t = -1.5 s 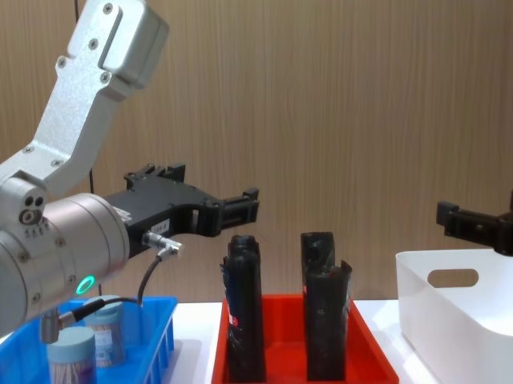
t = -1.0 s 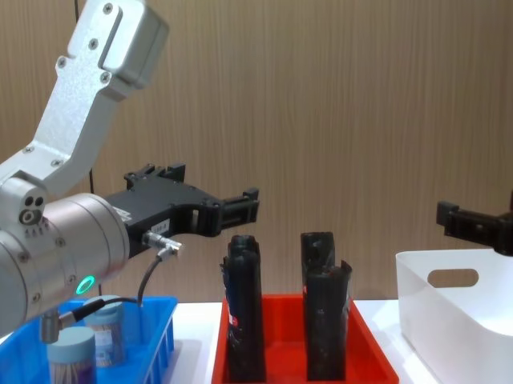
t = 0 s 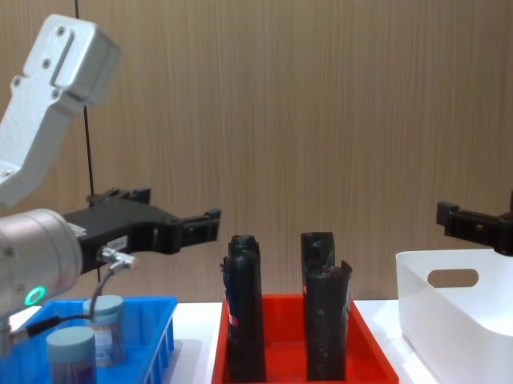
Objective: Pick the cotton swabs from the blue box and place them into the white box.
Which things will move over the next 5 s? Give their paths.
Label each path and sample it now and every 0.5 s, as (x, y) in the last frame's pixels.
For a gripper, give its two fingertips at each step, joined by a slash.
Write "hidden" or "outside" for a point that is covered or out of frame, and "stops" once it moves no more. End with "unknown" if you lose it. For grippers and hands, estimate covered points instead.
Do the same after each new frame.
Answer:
cotton swab jar with blue lid: (73, 367) (73, 367) (73, 367) (73, 367) (73, 367) (73, 367) (73, 367) (72, 365) (71, 358) (87, 325) (113, 276)
left gripper: (143, 196)/(213, 217) (95, 222)/(170, 236) (48, 248)/(126, 255) (36, 282)/(111, 286) (38, 305)/(108, 309) (39, 315)/(105, 320) (40, 325)/(102, 331) (44, 329)/(99, 336) (49, 327)/(95, 332) (66, 297)/(108, 303) (93, 248)/(134, 258)

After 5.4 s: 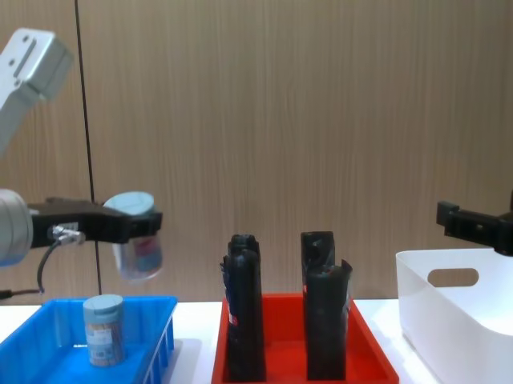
cotton swab jar with blue lid: (135, 236) (191, 207) (252, 194) (313, 203) (344, 219) (335, 226) (321, 224) (316, 222) stops
left gripper: (114, 210)/(155, 222) (164, 182)/(206, 194) (223, 171)/(263, 178) (282, 175)/(321, 183) (313, 186)/(350, 197) (305, 191)/(340, 204) (290, 190)/(325, 202) (285, 188)/(321, 201) stops
right gripper: (446, 213)/(511, 200) (446, 213)/(511, 200) (446, 213)/(511, 200) (446, 213)/(511, 200) (446, 213)/(511, 200) (446, 213)/(511, 200) (446, 213)/(511, 200) (433, 209)/(503, 190) (414, 210)/(474, 183) (397, 223)/(439, 190) (374, 234)/(403, 197)

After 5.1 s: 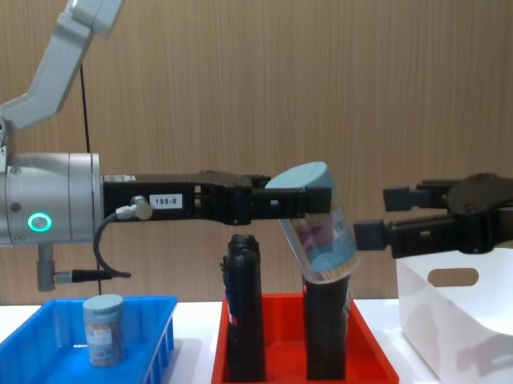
cotton swab jar with blue lid: (314, 222) (314, 222) (314, 222) (314, 222) (314, 222) (314, 222) (314, 222) (313, 221) (345, 213) (386, 202) (427, 192)
right gripper: (368, 235)/(396, 199) (348, 246)/(376, 209) (333, 258)/(362, 219) (330, 262)/(357, 224) (327, 266)/(352, 228) (324, 269)/(348, 232) (323, 267)/(344, 233) (322, 266)/(343, 234) (353, 256)/(374, 227) (392, 242)/(414, 219) (430, 229)/(453, 210)

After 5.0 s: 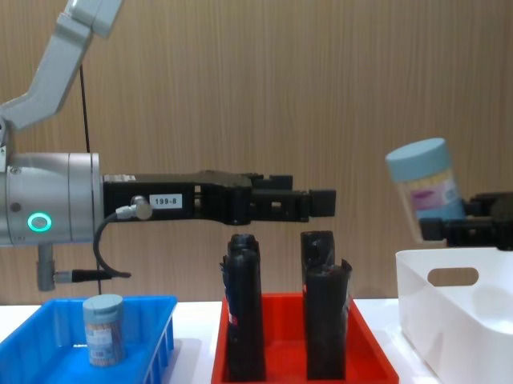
cotton swab jar with blue lid: (427, 192) (467, 202) (489, 259) (482, 340) (476, 345) stops
left gripper: (281, 185)/(323, 203) (281, 185)/(323, 203) (281, 185)/(323, 203) (281, 185)/(323, 203) (277, 188)/(322, 207) (266, 194)/(318, 216) (248, 195)/(306, 220) (228, 191)/(291, 217) (203, 183)/(272, 208) (183, 174)/(256, 199) (178, 172)/(252, 197)
right gripper: (430, 229)/(453, 210) (467, 235)/(490, 219) (488, 243)/(511, 228) (487, 250)/(511, 232) (480, 251)/(511, 232) (460, 251)/(509, 229) (446, 241)/(506, 221) (444, 223)/(511, 207) (445, 214)/(511, 201) stops

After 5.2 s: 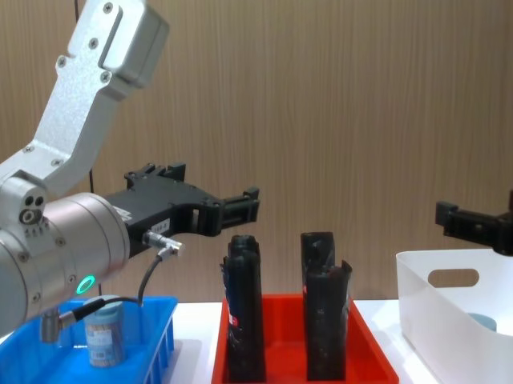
black garbage bag roll: (327, 322) (327, 322) (327, 322) (327, 322) (327, 322) (327, 322) (327, 322) (328, 314) (330, 301) (332, 287) (384, 244)
right gripper: (445, 213)/(511, 199) (426, 222)/(495, 206) (398, 240)/(458, 223) (374, 255)/(426, 239) (349, 273)/(398, 256) (327, 280)/(369, 262) (305, 288)/(340, 268) (300, 276)/(331, 258) (308, 252)/(334, 237) (315, 228)/(337, 216) (367, 188)/(390, 176)

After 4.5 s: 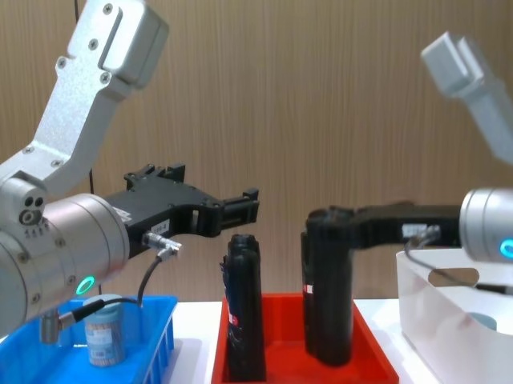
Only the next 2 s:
black garbage bag roll: (332, 287) (384, 244) (436, 200) (467, 222) (483, 288)
right gripper: (315, 228)/(337, 216) (367, 188)/(390, 176) (420, 147)/(443, 135) (450, 148)/(479, 136) (465, 177)/(504, 165)

